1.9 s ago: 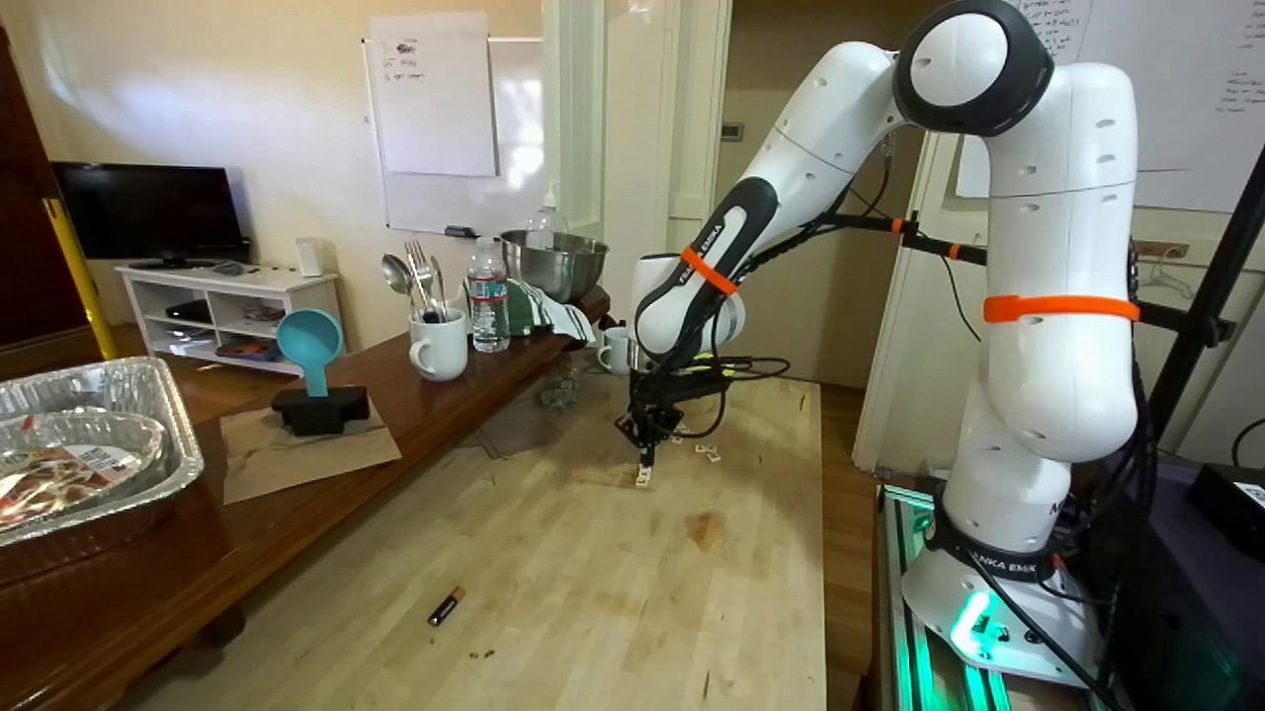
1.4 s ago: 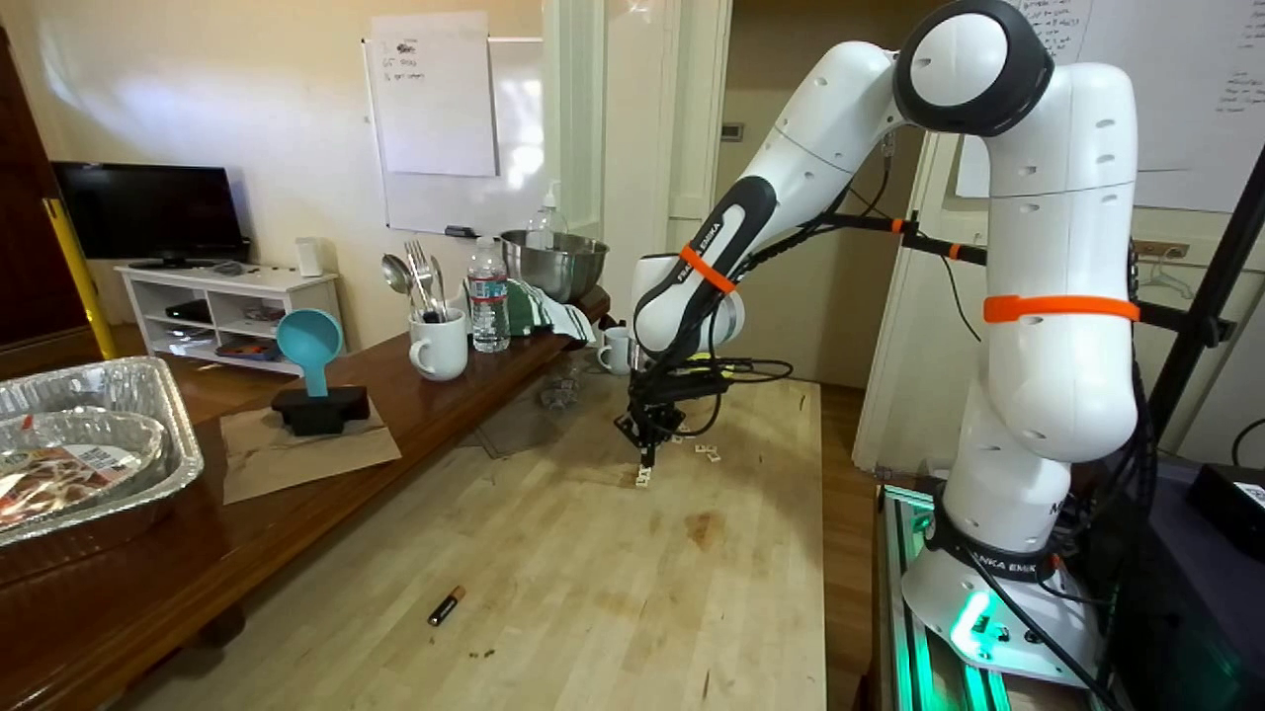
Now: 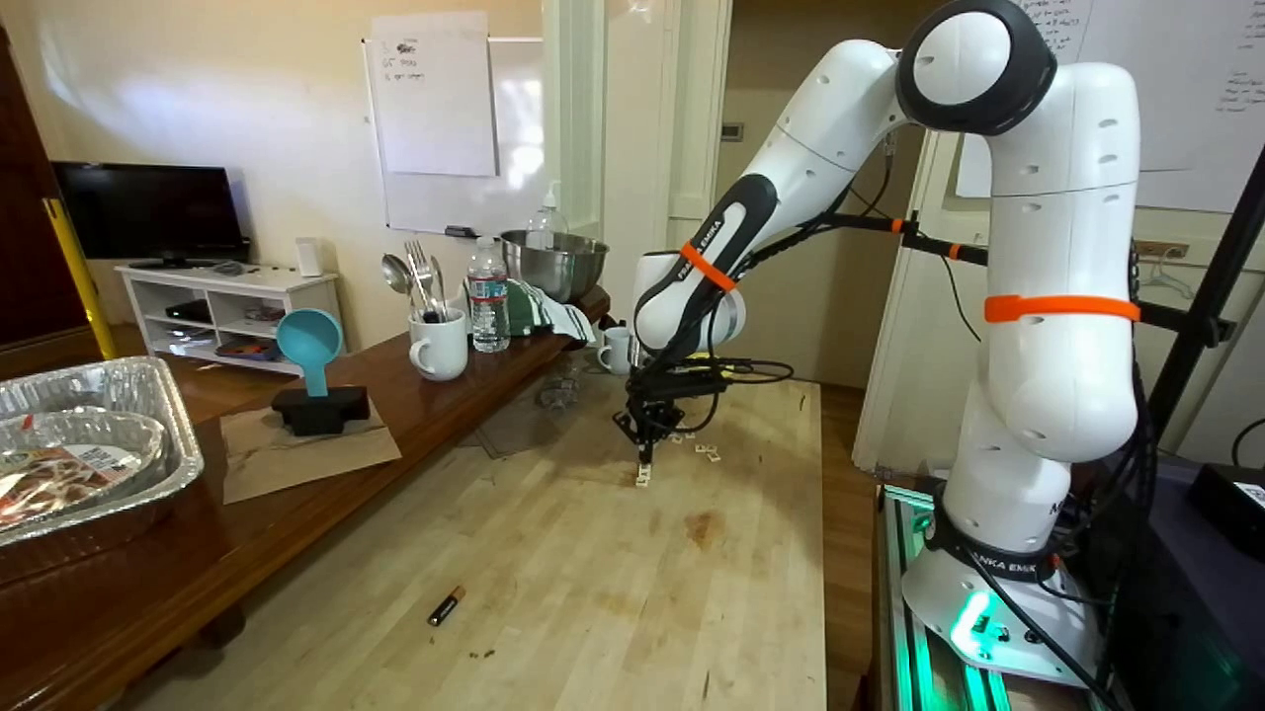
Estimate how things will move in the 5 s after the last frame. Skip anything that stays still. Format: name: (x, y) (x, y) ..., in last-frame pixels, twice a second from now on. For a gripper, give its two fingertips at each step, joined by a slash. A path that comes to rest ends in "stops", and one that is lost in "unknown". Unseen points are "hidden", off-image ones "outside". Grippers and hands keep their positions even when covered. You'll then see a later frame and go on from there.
gripper: (646, 461)/(645, 461) (646, 444)/(645, 444) (662, 431)/(662, 431) (675, 424)/(675, 424) (675, 418)/(675, 418) (673, 429)/(673, 429) (677, 435)/(677, 435) (678, 437)/(678, 437) stops

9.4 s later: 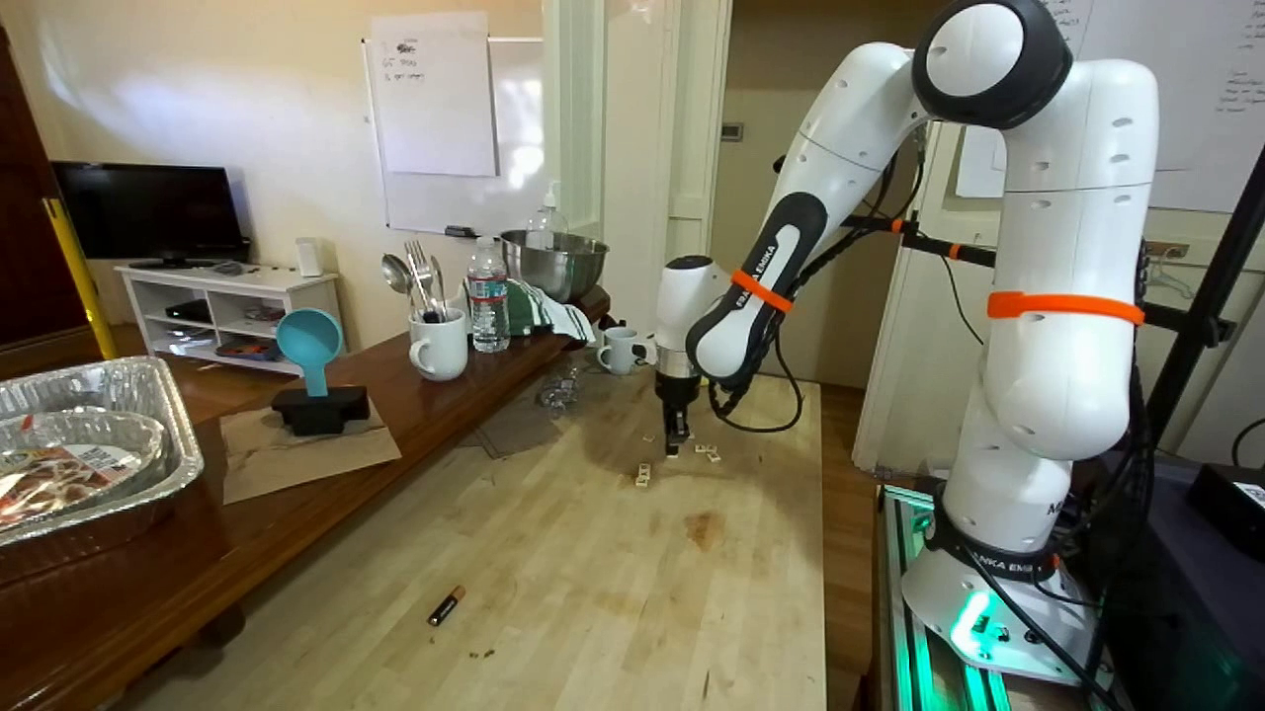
small cream letter tile: (672, 456) (665, 458) (662, 460) (658, 460) (658, 462) (655, 462) stops
gripper: (671, 452)/(671, 452) (663, 452)/(663, 452) (662, 454)/(662, 455) (660, 457)/(659, 457) (658, 458)/(657, 459) (655, 457)/(655, 457) (651, 456)/(651, 456) stops

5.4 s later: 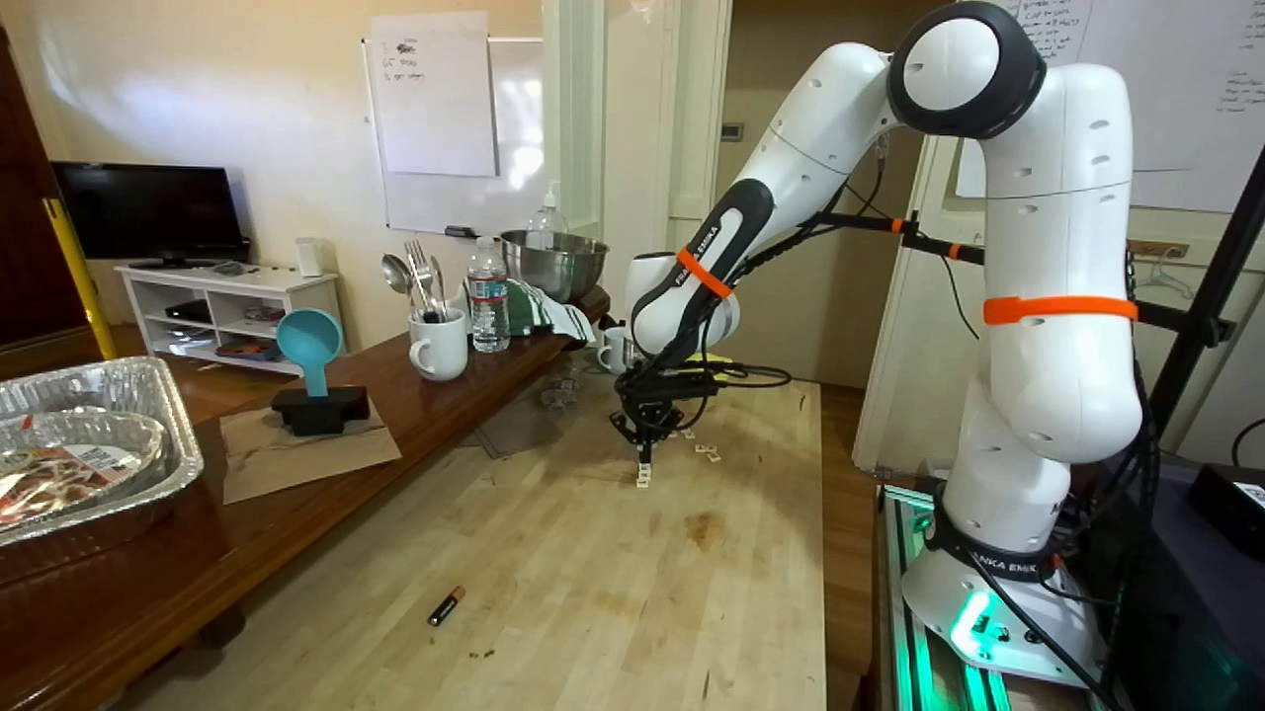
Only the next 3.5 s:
gripper: (645, 461)/(645, 461) (645, 461)/(645, 461) (645, 458)/(645, 458) (642, 451)/(641, 451) (644, 444)/(631, 447) (652, 435)/(622, 448) (657, 430)/(633, 451) (660, 422)/(643, 447)

